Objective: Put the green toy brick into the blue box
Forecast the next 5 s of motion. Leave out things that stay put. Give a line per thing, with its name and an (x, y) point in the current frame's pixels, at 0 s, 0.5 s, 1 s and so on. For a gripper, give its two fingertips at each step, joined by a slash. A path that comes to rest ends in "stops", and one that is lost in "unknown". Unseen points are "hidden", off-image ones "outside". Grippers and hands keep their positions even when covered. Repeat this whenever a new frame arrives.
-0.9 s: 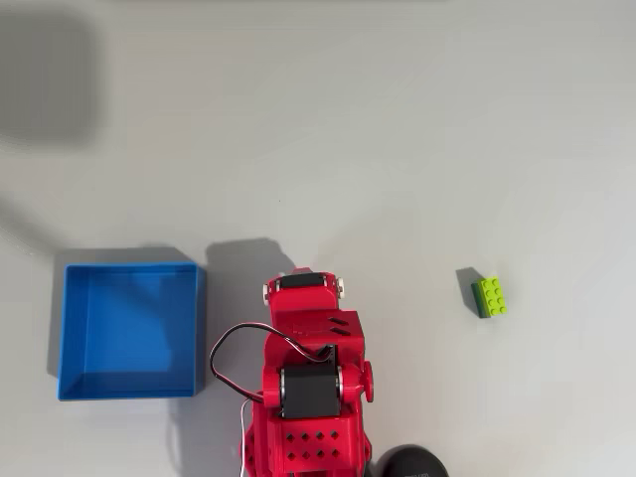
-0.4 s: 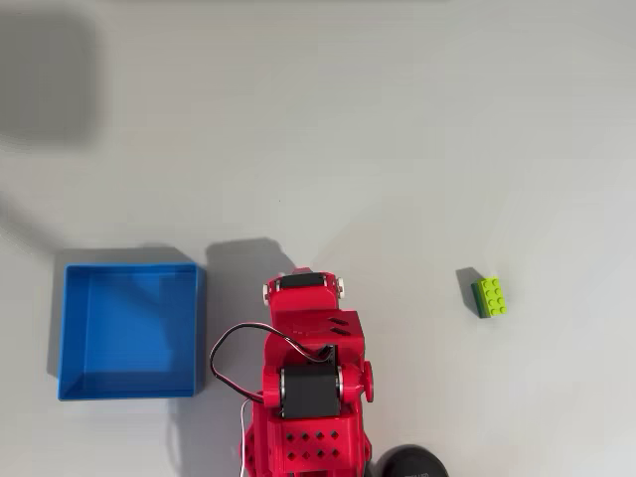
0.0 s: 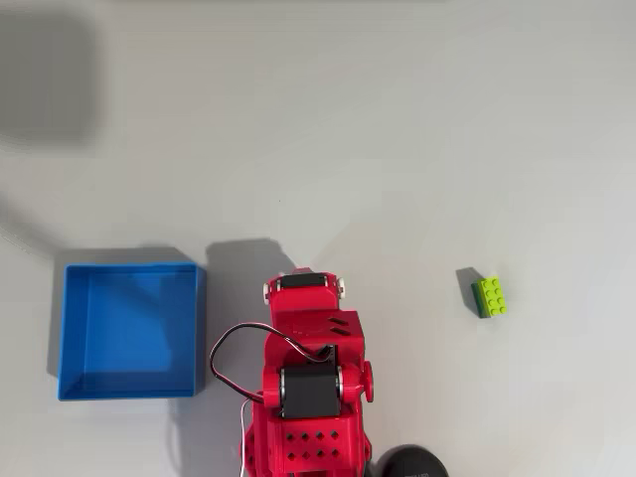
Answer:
red robot gripper: (303, 268)/(303, 280) (305, 250)/(305, 266) (359, 236)/(353, 259) (432, 214)/(414, 252) (484, 239)/(452, 276) (507, 271)/(467, 303) (504, 286)/(470, 312) (492, 292)/(470, 309) (476, 284)/(459, 299) (430, 234)/(418, 252) (336, 191)/(334, 212)

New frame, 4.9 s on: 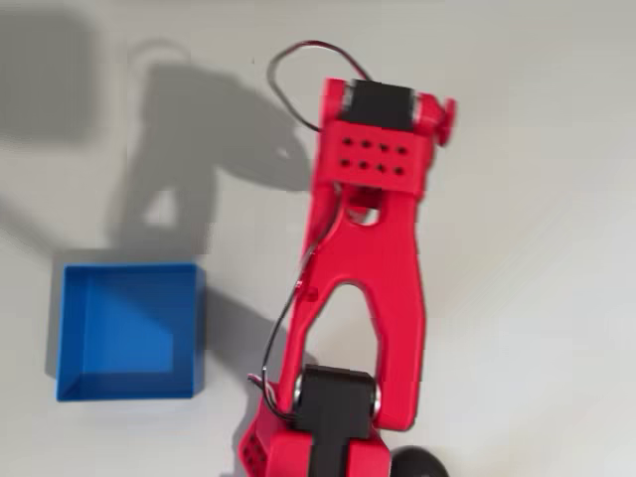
green toy brick: hidden hidden hidden (115, 324) (118, 326) hidden (173, 380) stops
red robot gripper: (362, 188)/(358, 209) (232, 204)/(239, 223) (133, 262)/(150, 276) (106, 306)/(124, 321) (106, 315)/(125, 331) (107, 318)/(139, 341) (134, 271)/(162, 295) (194, 255)/(212, 277) (261, 250)/(268, 269) (303, 253)/(303, 268) (306, 264)/(306, 277)

